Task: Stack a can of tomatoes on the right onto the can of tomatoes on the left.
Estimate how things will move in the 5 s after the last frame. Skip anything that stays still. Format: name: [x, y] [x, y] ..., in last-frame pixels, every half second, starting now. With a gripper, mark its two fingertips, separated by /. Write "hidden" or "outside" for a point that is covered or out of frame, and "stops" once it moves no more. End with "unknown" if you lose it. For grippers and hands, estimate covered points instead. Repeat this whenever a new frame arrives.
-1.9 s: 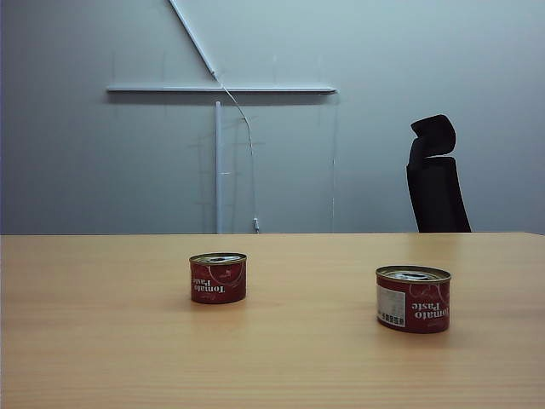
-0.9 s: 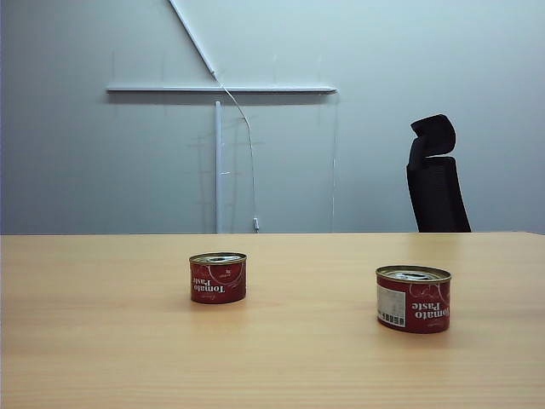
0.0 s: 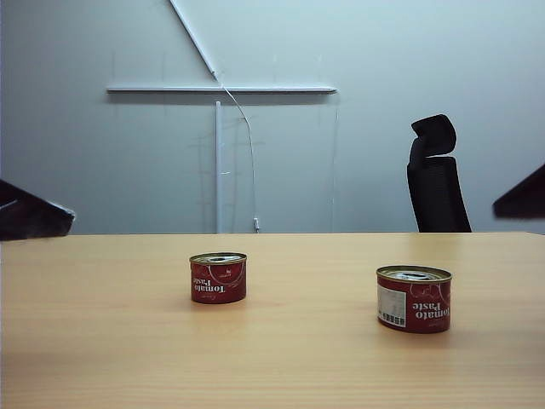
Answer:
red tomato paste can: [413, 299] [413, 299] [413, 299] [413, 299] [413, 299] [402, 266] [344, 220] [248, 211] [222, 231] [214, 238] [218, 240]
robot's left gripper: [69, 221]/[69, 221] [69, 221]/[69, 221] [69, 221]/[69, 221] [69, 221]/[69, 221] [69, 221]/[69, 221] [69, 221]/[69, 221] [61, 221]/[61, 221] [39, 221]/[39, 221] [26, 221]/[26, 221] stops
robot's right gripper: [511, 205]/outside [478, 254]/[543, 244] [440, 283]/[504, 267] [390, 304]/[452, 288] [369, 314]/[431, 297] [382, 302]/[420, 292] [294, 182]/[329, 190] [222, 209]/[254, 215] [188, 240]/[222, 238] [190, 240]/[224, 238] [195, 244]/[230, 243]

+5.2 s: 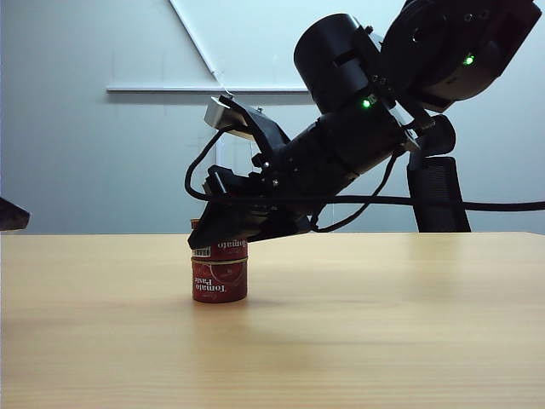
robot's left gripper: [26, 221]/[26, 221] [26, 221]/[26, 221] outside outside stops
robot's right gripper: [195, 244]/[230, 243] [180, 209]/[238, 213] outside outside outside outside [503, 17]/[503, 17] outside outside outside outside

